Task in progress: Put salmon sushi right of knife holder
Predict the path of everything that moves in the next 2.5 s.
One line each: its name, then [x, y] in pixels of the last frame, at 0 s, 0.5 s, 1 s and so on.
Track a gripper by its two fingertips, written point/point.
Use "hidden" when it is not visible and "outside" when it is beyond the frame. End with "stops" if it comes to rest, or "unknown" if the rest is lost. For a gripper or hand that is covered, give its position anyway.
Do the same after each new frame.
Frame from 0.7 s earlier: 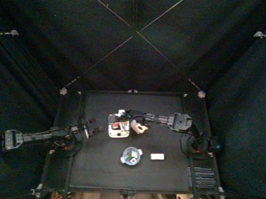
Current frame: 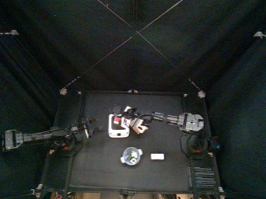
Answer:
salmon sushi: [117, 120] [133, 117] [148, 113] [160, 119] [162, 123] [160, 124]
right gripper: [118, 117]/[116, 123] [134, 113]/[131, 120] [150, 110]/[146, 116] [160, 115]/[158, 122] [162, 120]/[161, 127] [160, 120]/[159, 127]

